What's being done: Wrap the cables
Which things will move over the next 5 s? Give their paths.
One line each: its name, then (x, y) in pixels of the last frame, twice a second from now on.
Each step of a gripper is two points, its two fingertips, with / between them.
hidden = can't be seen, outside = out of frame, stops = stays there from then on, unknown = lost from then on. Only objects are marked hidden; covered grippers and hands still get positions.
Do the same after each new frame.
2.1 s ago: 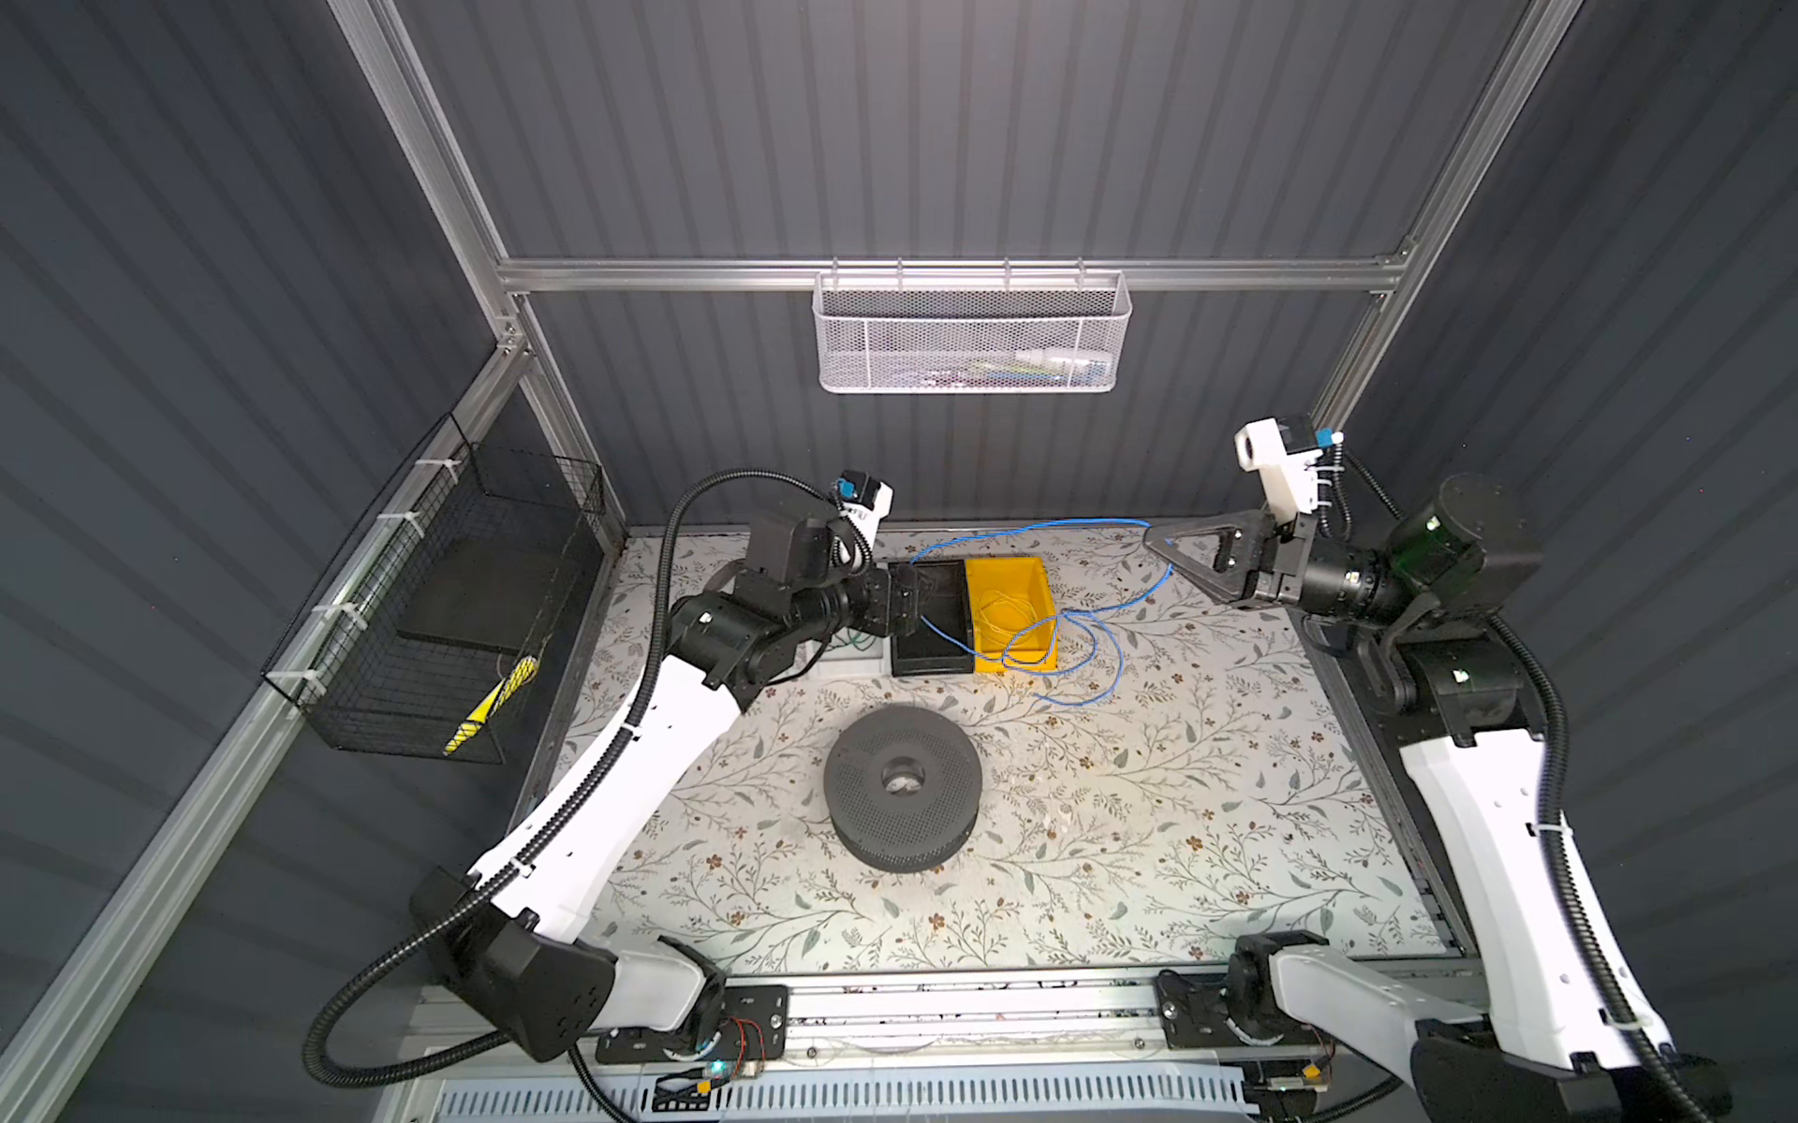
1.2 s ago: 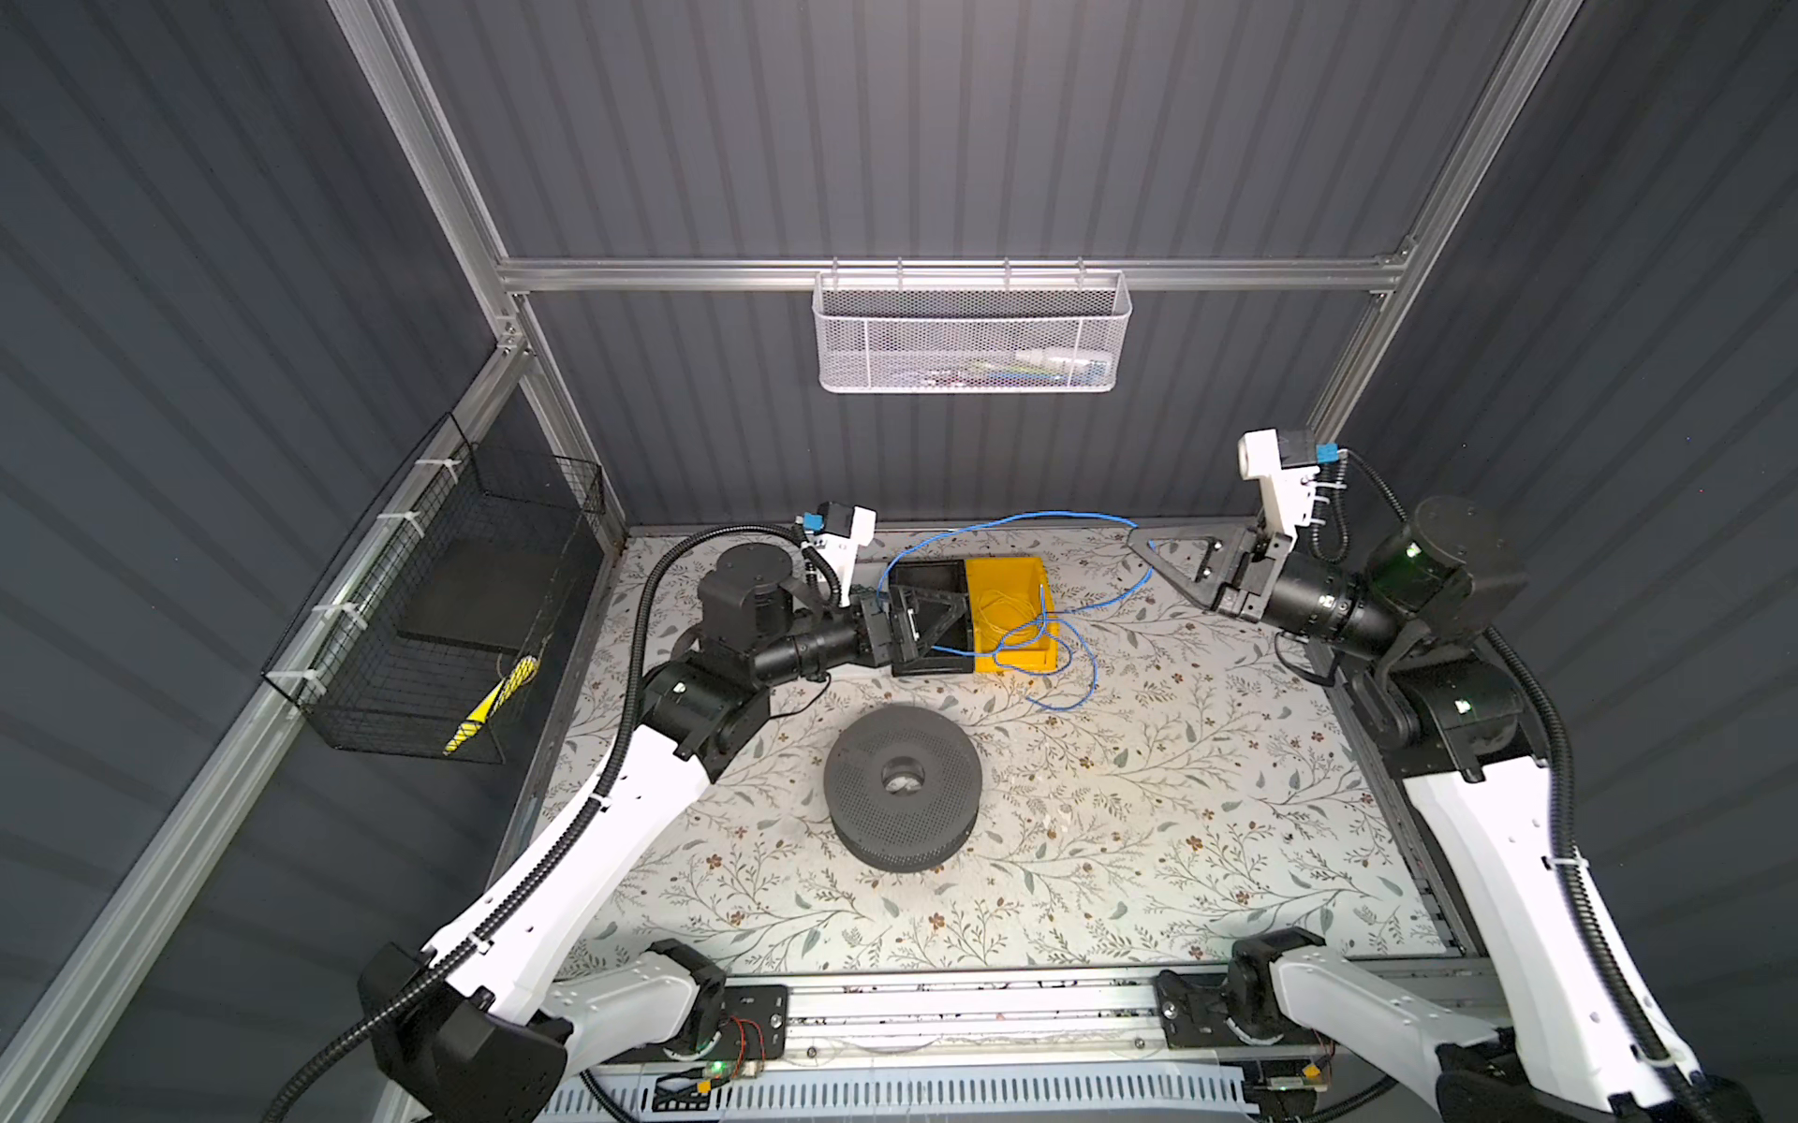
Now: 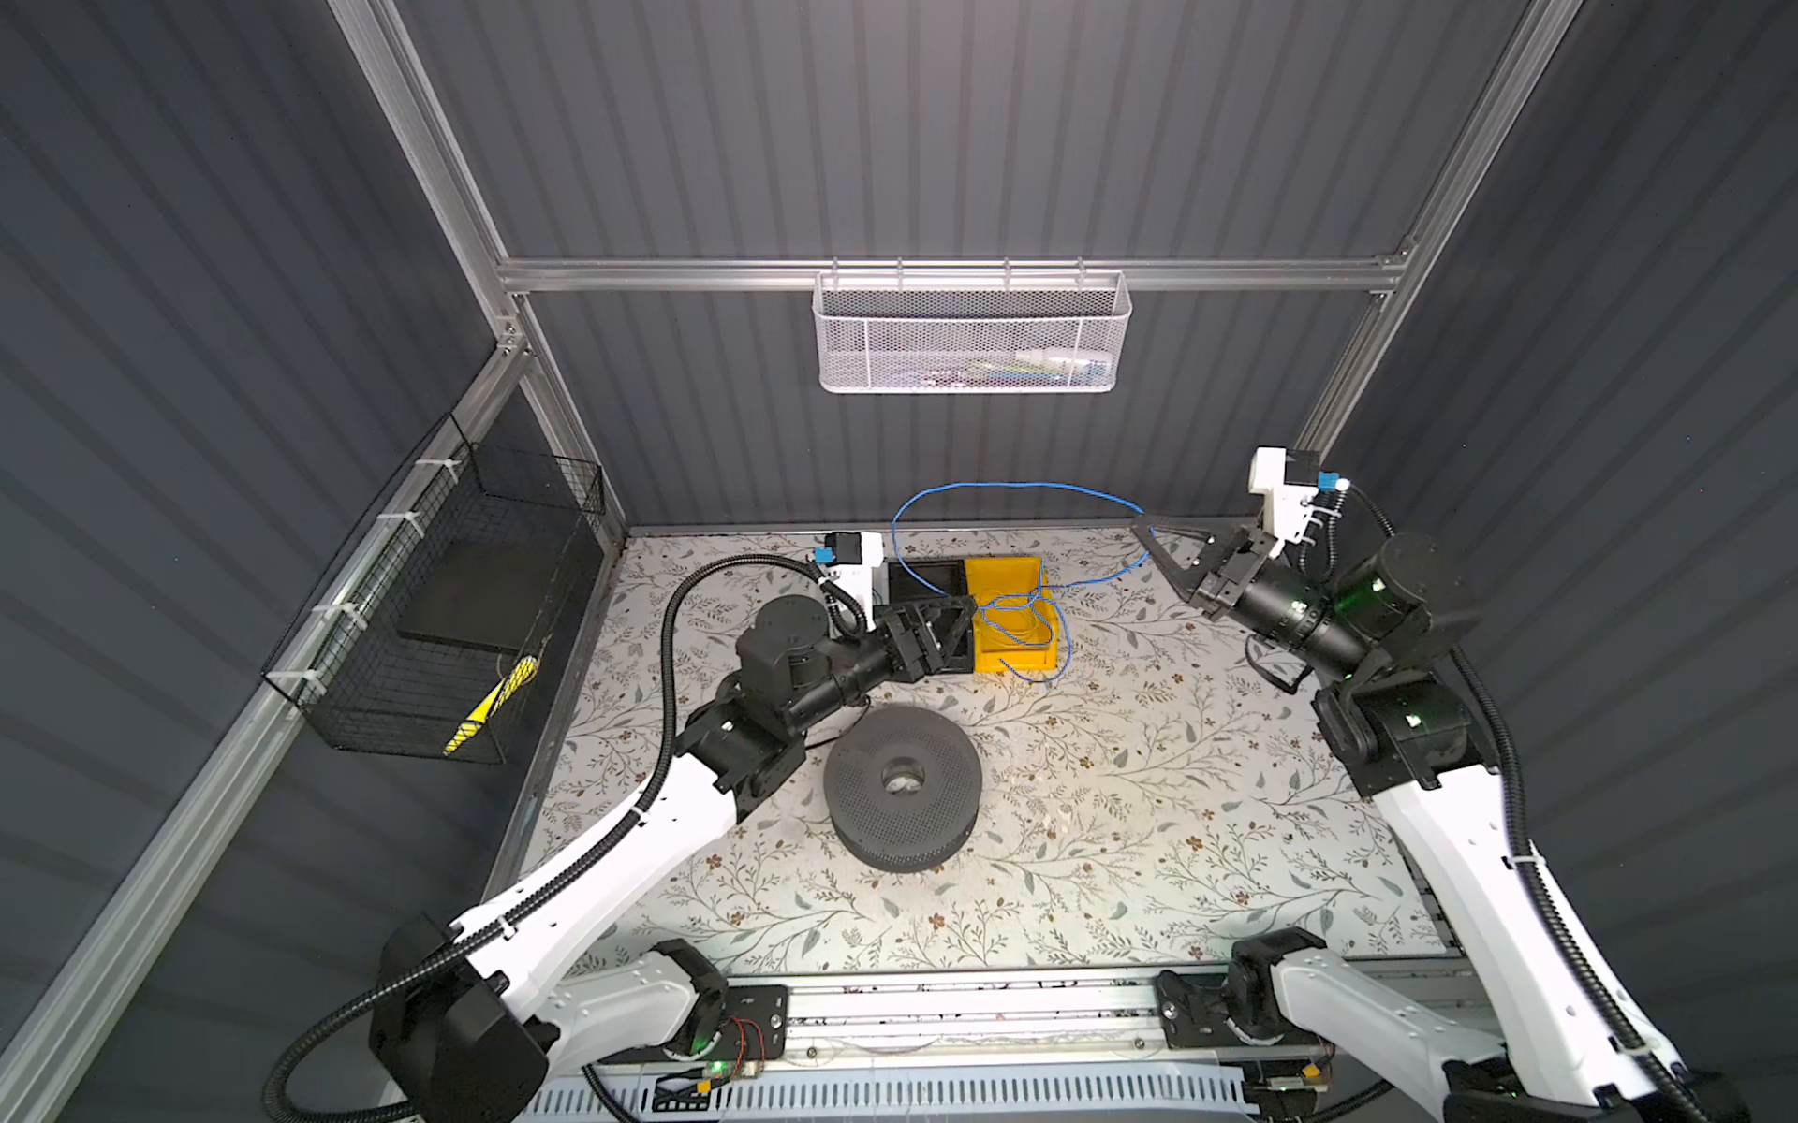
thin blue cable: (1020, 584) (1020, 578) (1015, 581) (1021, 577) (1028, 577) (1042, 579) (1059, 568) (1076, 555) (1093, 542) (1103, 537) (1096, 568)
robot's left gripper: (941, 607)/(975, 605) (954, 595)/(977, 593) (965, 582)/(966, 582) (927, 536)/(929, 536) (876, 564)/(878, 564) (887, 565)/(889, 566) (905, 576)/(907, 576) (946, 576)/(948, 575) (976, 563)/(977, 562) stops
robot's right gripper: (1130, 531)/(1130, 532) (1127, 528)/(1127, 528) (1122, 536)/(1122, 536) (1186, 518)/(1187, 519) (1220, 563)/(1220, 563) (1241, 564)/(1241, 564) (1168, 582)/(1195, 578) (1132, 638)/(1154, 621) (1099, 638)/(1134, 629) (1127, 613)/(1169, 595) (1108, 547)/(1144, 525)

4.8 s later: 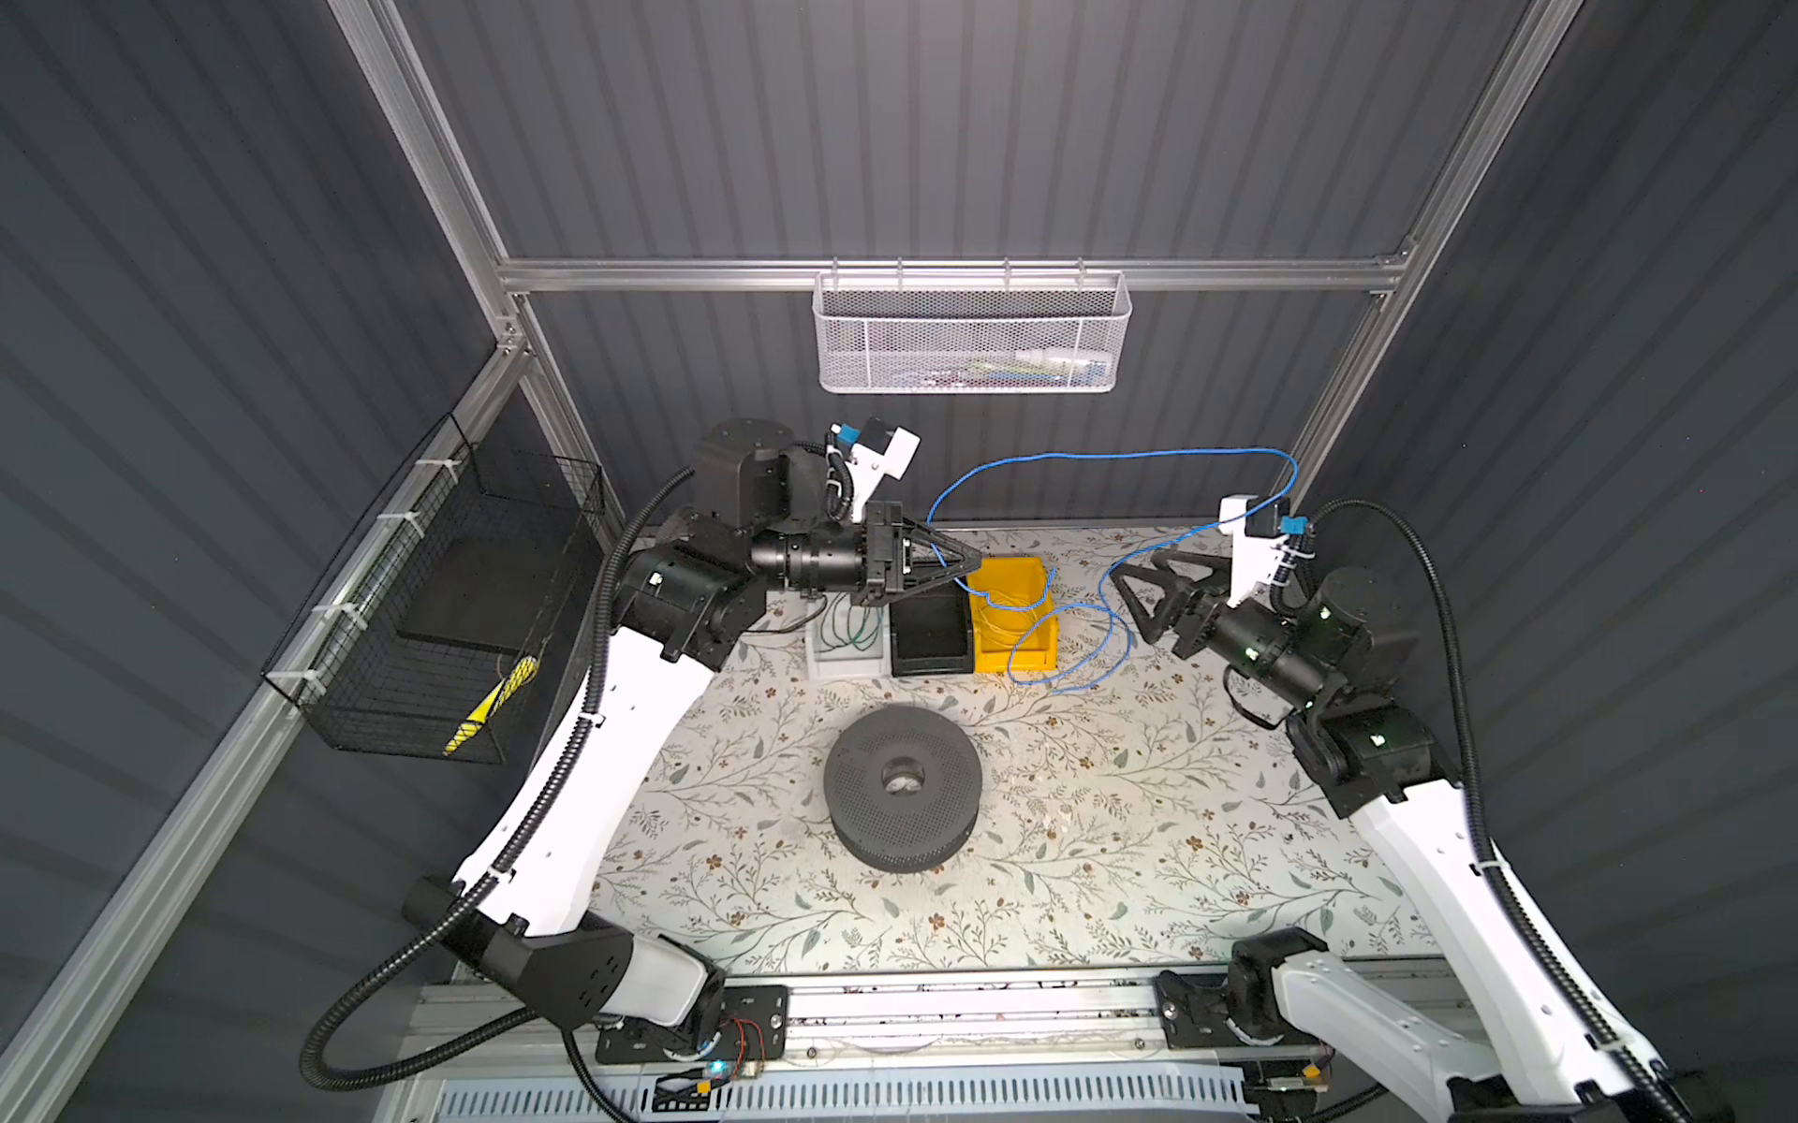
thin blue cable: (1098, 564) (1093, 574) (1082, 518) (1083, 522) (1084, 533) (1084, 522) (1079, 512) (1051, 486) (1021, 518) (996, 555) (1014, 566)
robot's left gripper: (977, 560)/(978, 559) (971, 561)/(972, 561) (966, 537)/(967, 536) (966, 537)/(967, 537) (966, 538)/(967, 537) (966, 536)/(967, 535) (966, 533)/(967, 533) (807, 457)/(809, 456) (693, 465)/(694, 463) (618, 462)/(620, 461) (683, 467)/(685, 466)
robot's right gripper: (1111, 574)/(1151, 554) (1107, 559)/(1137, 531) (1102, 633)/(1134, 608) (1084, 623)/(1108, 600) (1088, 620)/(1114, 595) (1083, 606)/(1097, 591) (1086, 597)/(1087, 595) (1184, 612)/(1184, 612) (1281, 651)/(1282, 651) (1338, 708)/(1339, 708) (1305, 667)/(1321, 685)

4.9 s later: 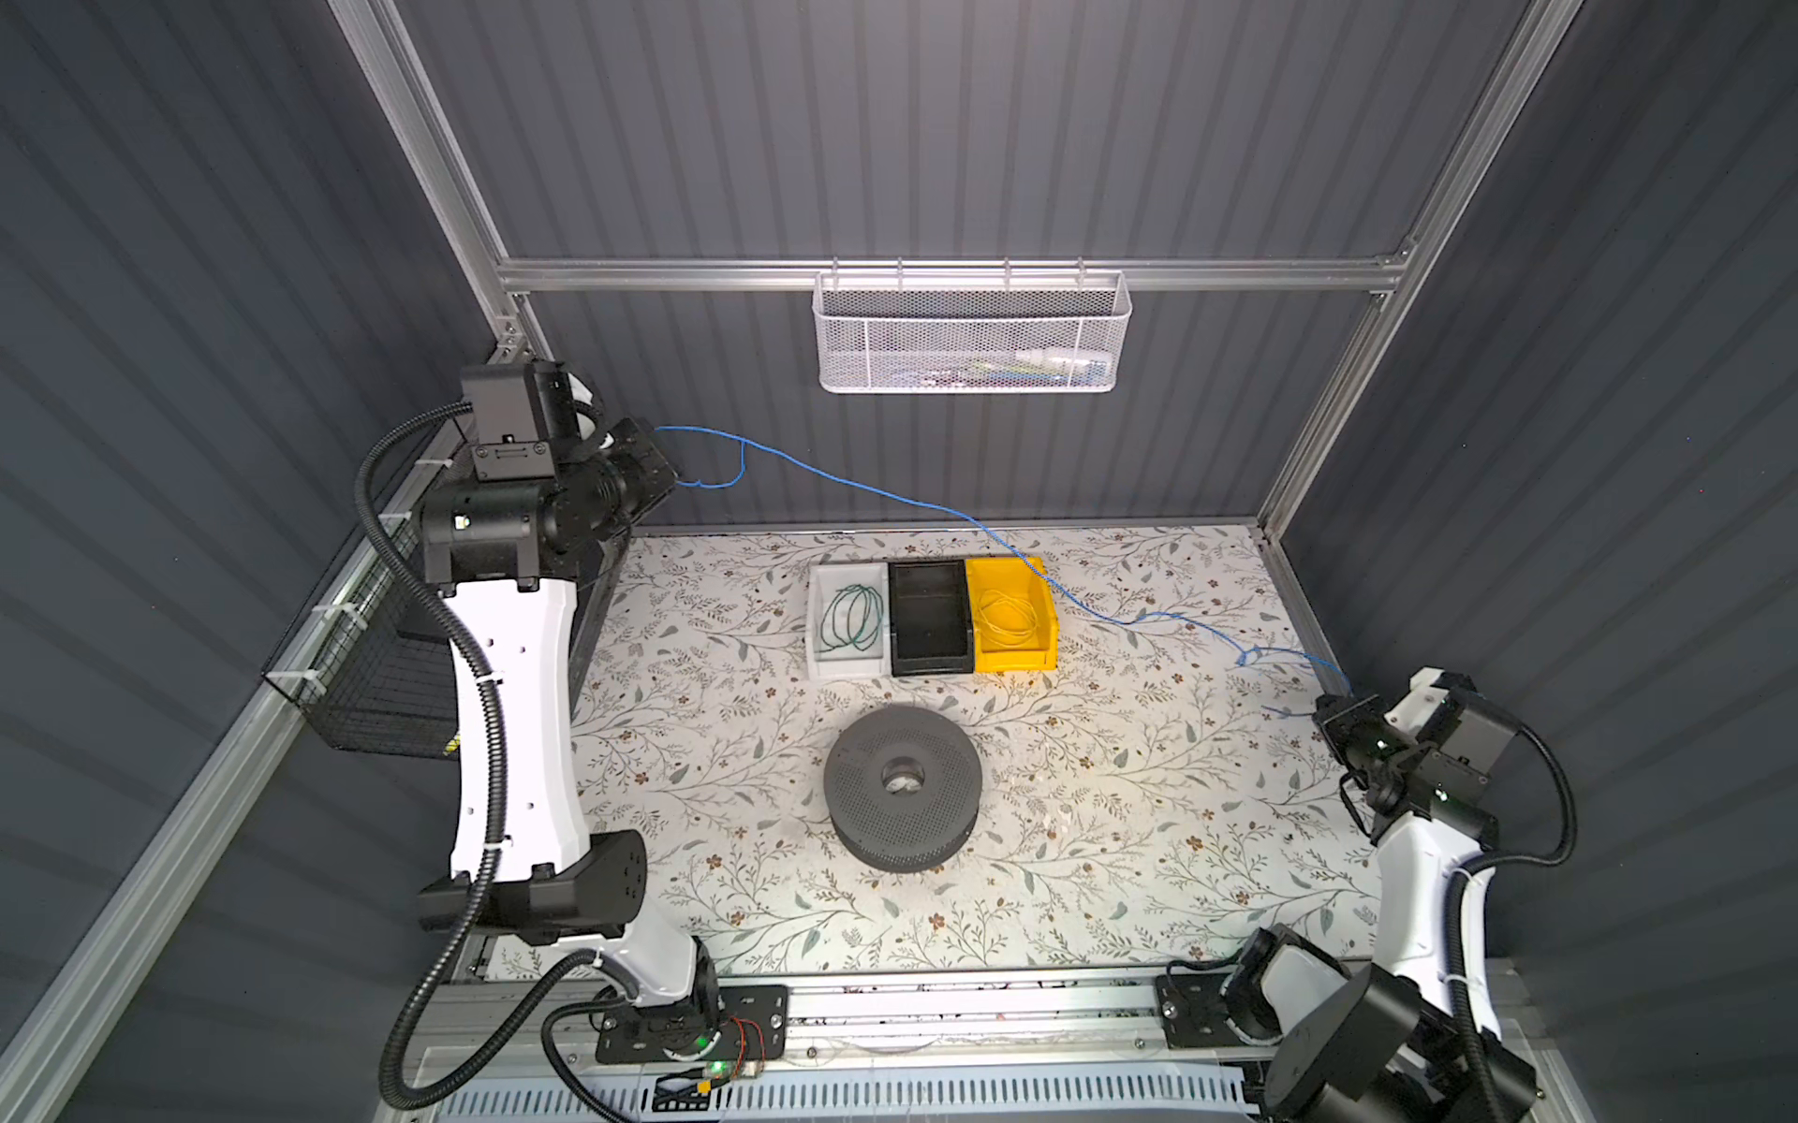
thin blue cable: (1014, 550) (1014, 629) (1025, 674) (1019, 650) (1012, 626) (1018, 616) (1043, 652) (1050, 669) (1052, 661) (1058, 653) (1110, 598)
robot's left gripper: (666, 463)/(668, 462) (745, 513)/(747, 512) (763, 501)/(765, 500) (743, 470)/(744, 470) (746, 422)/(747, 421) (770, 469)/(771, 468) (801, 520)/(802, 520) (797, 504)/(798, 504) (806, 493)/(807, 492) (810, 490)/(811, 490) (848, 550)/(849, 550)
robot's right gripper: (1332, 691)/(1334, 693) (1248, 624)/(1296, 649) (1067, 601)/(1079, 611) (987, 557)/(996, 568) (934, 528)/(946, 547) (958, 486)/(972, 510) (963, 492)/(975, 517) (990, 493)/(1003, 502) (977, 557)/(991, 552) (987, 570)/(988, 570) (1072, 479)/(1072, 479)

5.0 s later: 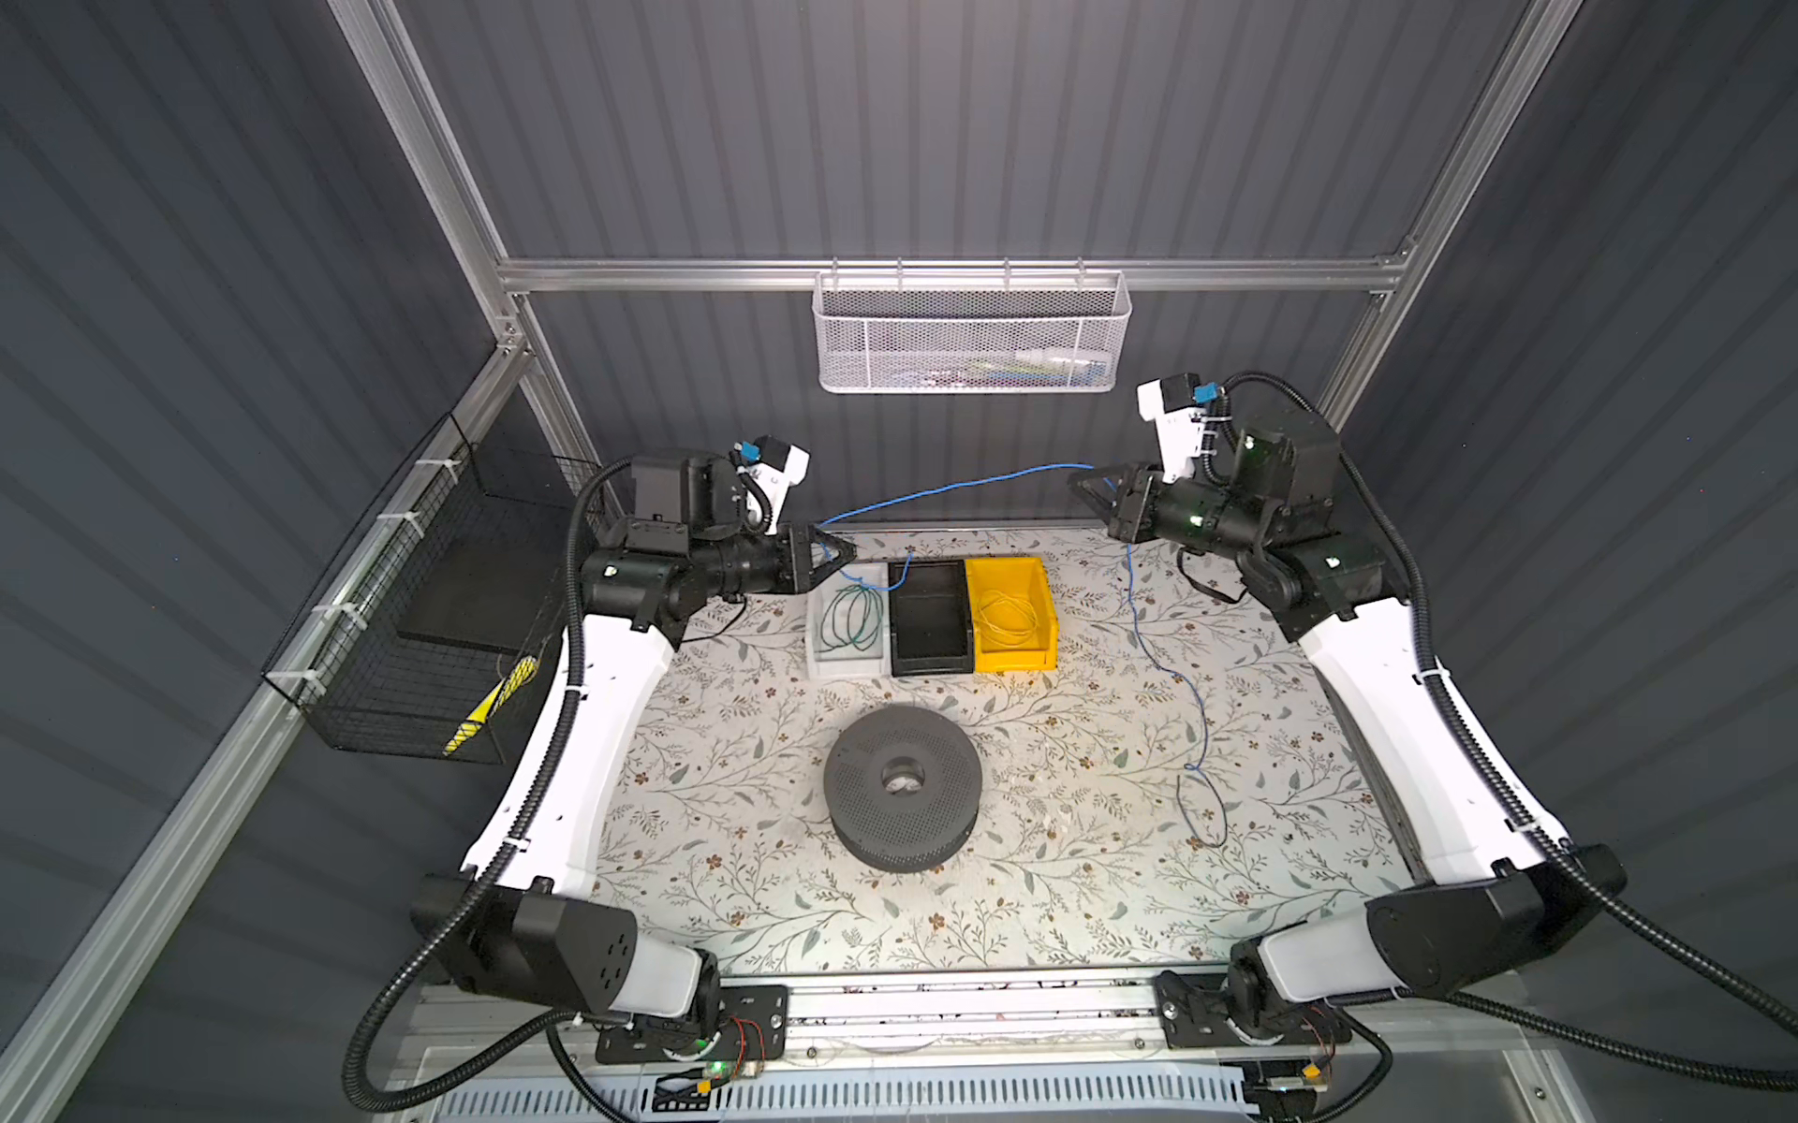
thin blue cable: (1110, 598) (1128, 600) (1130, 619) (1116, 621) (1107, 613) (1102, 614) (1109, 611) (1111, 614) (1124, 613) (1148, 604) (1179, 613)
robot's left gripper: (848, 550)/(849, 550) (860, 613)/(869, 617) (795, 585)/(876, 609) (848, 653)/(904, 637) (879, 598)/(926, 583) (901, 571)/(942, 558) (896, 541)/(930, 527) (892, 529)/(910, 520) (896, 526)/(897, 525) (852, 545)/(854, 545) (827, 591)/(829, 592)
robot's right gripper: (1072, 479)/(1072, 479) (1089, 483)/(1090, 483) (1106, 474)/(1106, 474) (1123, 482)/(1123, 482) (1125, 469)/(1125, 469) (1122, 474)/(1122, 474) (1130, 472)/(1130, 472) (1131, 476)/(1131, 476) (1134, 484)/(1134, 484) (1148, 445)/(1148, 445) (1156, 480)/(1156, 480)

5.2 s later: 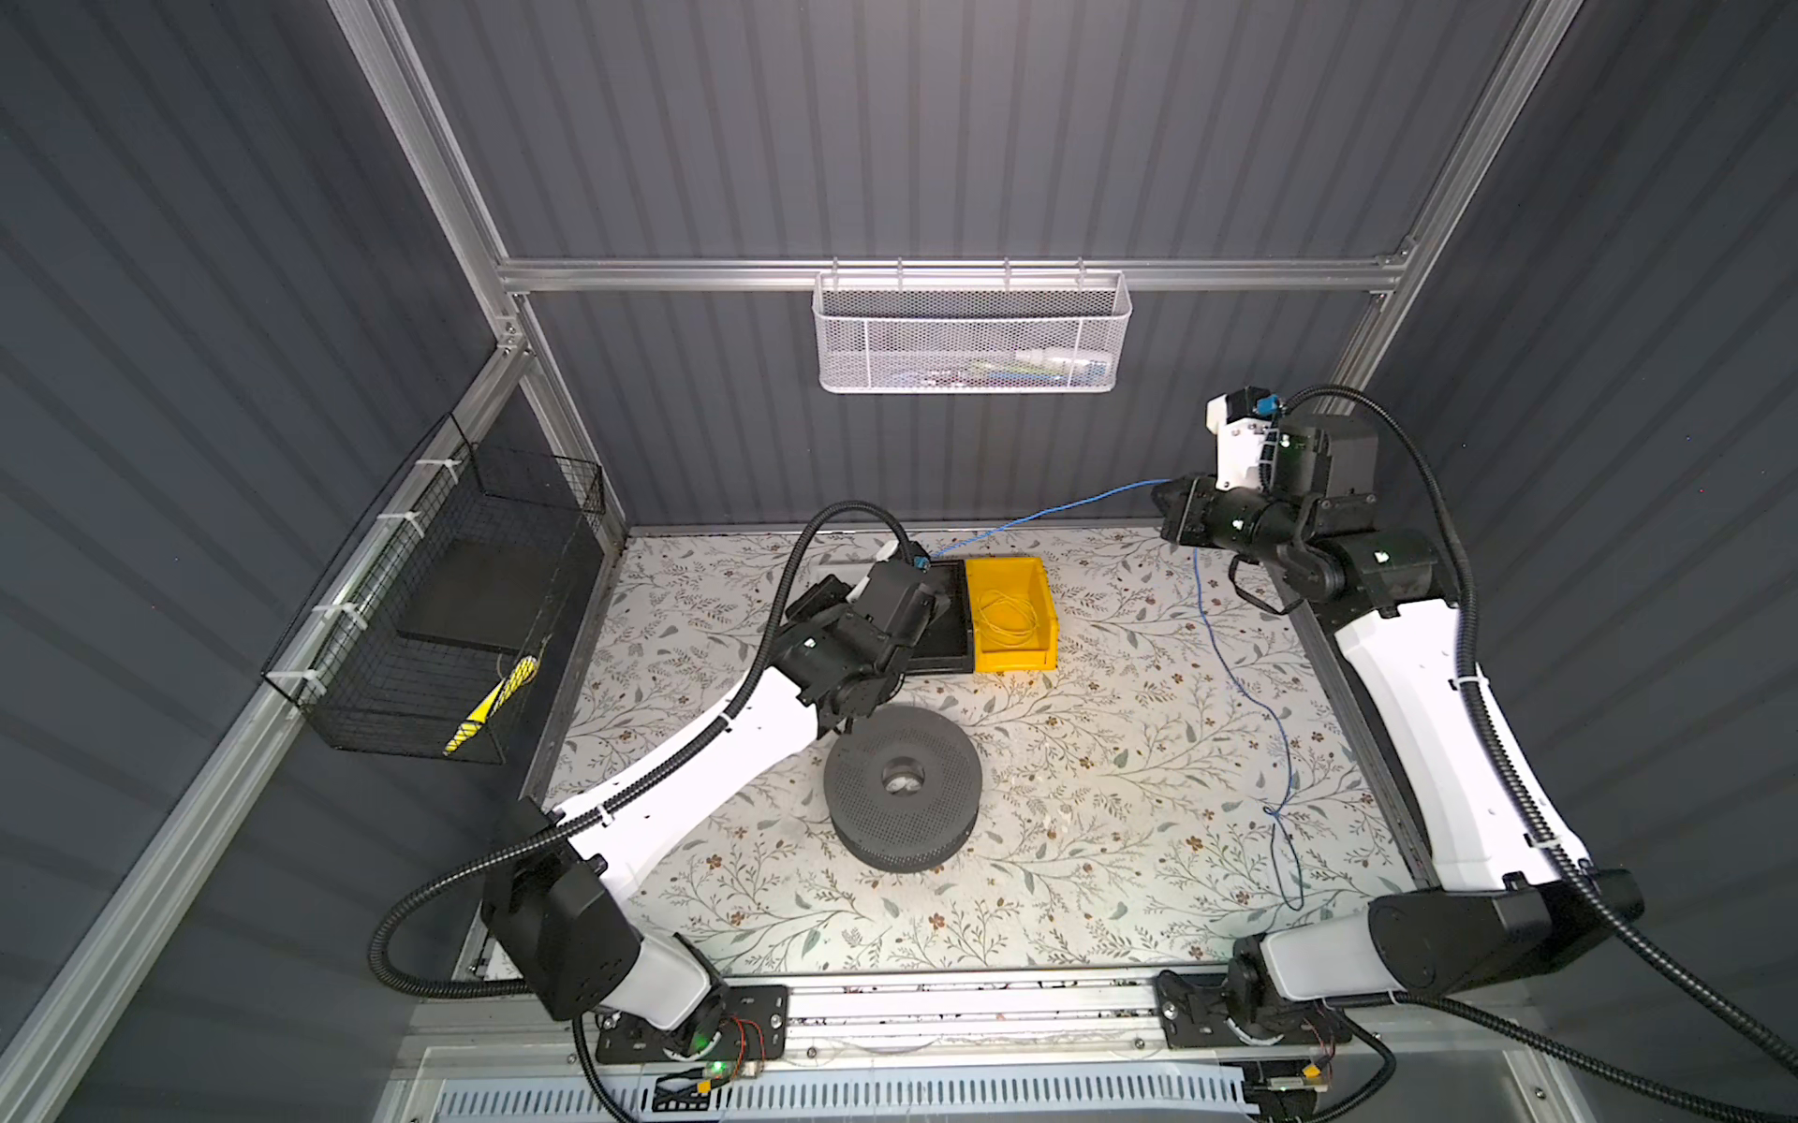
thin blue cable: (1194, 620) (1183, 612) (1156, 651) (1090, 640) (1088, 655) (1067, 686) (1038, 714) (995, 707) (934, 651) (919, 634) (906, 622)
robot's left gripper: (816, 591)/(817, 592) (784, 557)/(790, 562) (752, 581)/(840, 611) (933, 629)/(989, 616) (987, 565)/(1023, 543) (994, 552)/(1021, 534) (1006, 510)/(1011, 507) (962, 481)/(963, 481) (940, 440)/(941, 440) (926, 440)/(927, 440) (923, 433)/(924, 433)
robot's right gripper: (1157, 487)/(1157, 487) (1138, 505)/(1138, 505) (1090, 513)/(1090, 513) (1024, 503)/(1024, 503) (1016, 531)/(1016, 531) (1015, 533)/(1015, 533) (991, 575)/(991, 575) (1018, 605)/(1053, 588) (1022, 757)/(1055, 742) (941, 821)/(971, 801) (911, 823)/(929, 808)

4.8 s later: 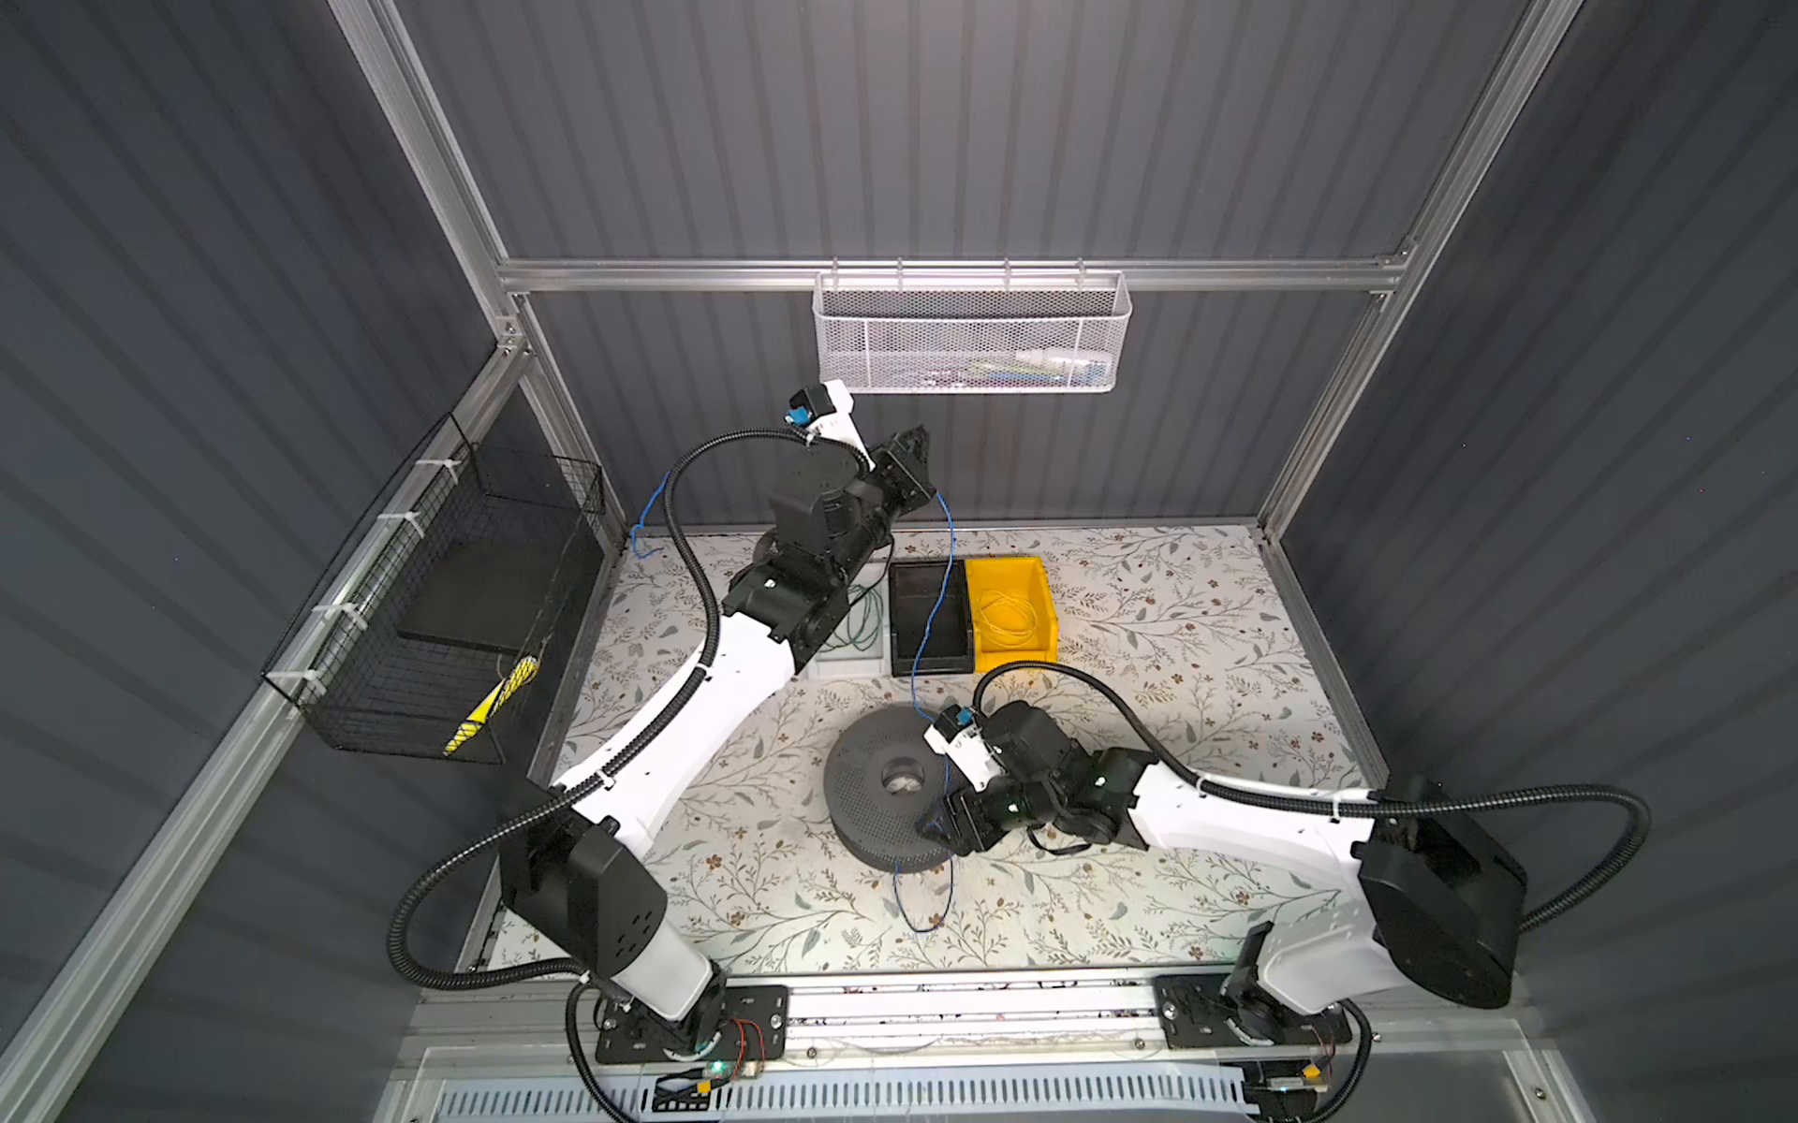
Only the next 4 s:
thin blue cable: (916, 629) (892, 611) (919, 559) (888, 533) (905, 547) (933, 571) (948, 638) (970, 653) (991, 653)
robot's left gripper: (925, 431)/(926, 431) (917, 430)/(918, 429) (869, 431)/(870, 431) (822, 466)/(823, 465) (819, 480)/(820, 480) (810, 477)/(812, 475) (776, 535)/(823, 490) (907, 583)/(949, 552) (983, 553)/(1030, 577)
robot's right gripper: (915, 821)/(941, 801) (922, 818)/(922, 818) (1061, 734)/(1062, 733) (1179, 694)/(1179, 694) (1227, 670)/(1228, 670) (1198, 674)/(1199, 674) (1116, 716)/(1117, 716) (1135, 692)/(1135, 692) (1107, 684)/(1107, 683)

